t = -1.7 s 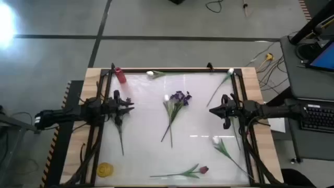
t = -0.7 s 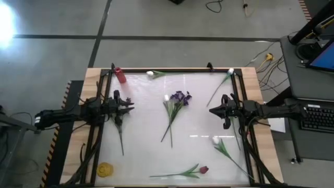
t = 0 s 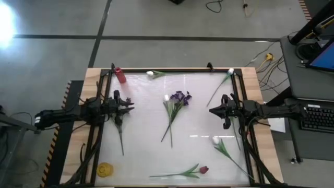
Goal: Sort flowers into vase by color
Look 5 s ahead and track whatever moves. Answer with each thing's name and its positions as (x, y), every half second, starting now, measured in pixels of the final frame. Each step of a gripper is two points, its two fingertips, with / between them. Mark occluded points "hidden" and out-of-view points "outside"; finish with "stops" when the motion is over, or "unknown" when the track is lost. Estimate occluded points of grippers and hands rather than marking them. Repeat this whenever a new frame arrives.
purple flower bunch: (120, 119) (120, 119) (120, 119) (120, 119) (120, 119) (119, 119) (119, 118) (114, 86) (109, 52) (114, 42) (139, 32)
robot's left gripper: (134, 105)/(134, 108) (127, 90)/(129, 92) (124, 85)/(125, 86) (133, 89)/(134, 90) (123, 112)/(130, 113) (112, 122)/(122, 123) (116, 123)/(121, 123) (134, 101)/(134, 101) (108, 56)/(108, 56) (121, 51)/(121, 51) (141, 37)/(141, 37)

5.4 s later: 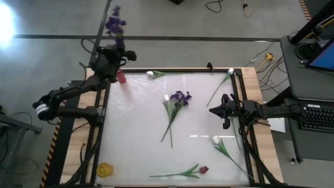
purple flower bunch: (117, 33) (107, 40) (106, 42) (103, 49) (110, 53) (114, 56) stops
robot's left gripper: (121, 38)/(121, 38) (111, 45)/(111, 45) (110, 49)/(110, 49) (108, 55)/(108, 55) (113, 60)/(116, 60) (108, 67)/(113, 67) (115, 81)/(122, 83) (126, 98)/(132, 102) (156, 123)/(158, 129) (177, 121)/(180, 127) (176, 110)/(181, 114)

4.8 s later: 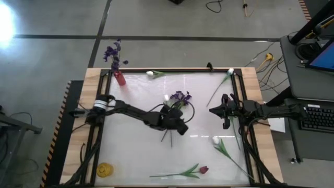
purple flower bunch: (176, 110) (176, 109) (178, 109) (185, 108) (189, 94) (157, 82) (125, 71) (97, 60) (88, 57) (87, 53) (91, 49)
robot's left gripper: (179, 113)/(184, 118) (175, 109)/(180, 113) (172, 110)/(177, 114) (186, 109)/(187, 109) (190, 98)/(190, 98) (155, 83)/(155, 83) (124, 72)/(124, 72) (105, 65)/(105, 65) (95, 59)/(95, 59) (94, 54)/(94, 54) (98, 50)/(98, 50)

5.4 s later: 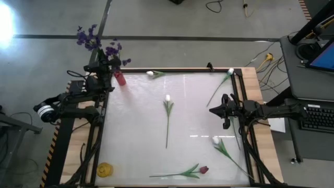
purple flower bunch: (95, 46) (101, 46) (107, 49) (112, 52) (113, 53) (110, 54) stops
robot's left gripper: (101, 50)/(101, 50) (103, 51)/(103, 51) (109, 54)/(109, 54) (112, 58)/(114, 57) (113, 59)/(117, 59) (109, 64)/(113, 63) (108, 63)/(112, 63) (109, 61)/(113, 60) (111, 63)/(111, 63) (113, 65)/(113, 65) (114, 66)/(115, 66)

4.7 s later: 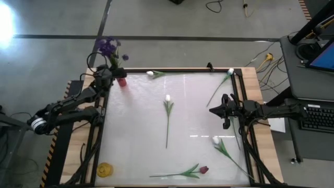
robot's left gripper: (114, 66)/(114, 66) (113, 67)/(116, 67) (110, 64)/(115, 64) (111, 69)/(115, 70) (124, 84)/(126, 86) (144, 122)/(144, 126) (161, 144)/(161, 148) (168, 161)/(168, 164) (158, 171)/(158, 174) (158, 170)/(158, 177) (156, 175)/(156, 180)

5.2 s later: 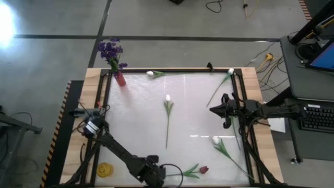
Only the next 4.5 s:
red tulip: (183, 172) (178, 163) (167, 129) (165, 127) (164, 126) (163, 126) (162, 123) (159, 109) (146, 86) (130, 75)
robot's left gripper: (156, 174)/(156, 178) (155, 160)/(155, 160) (144, 137)/(144, 137) (147, 137)/(148, 139) (166, 122)/(168, 126) (165, 124)/(167, 127) (164, 124)/(164, 125) (163, 109)/(163, 109) (146, 87)/(146, 87) (133, 69)/(133, 69)

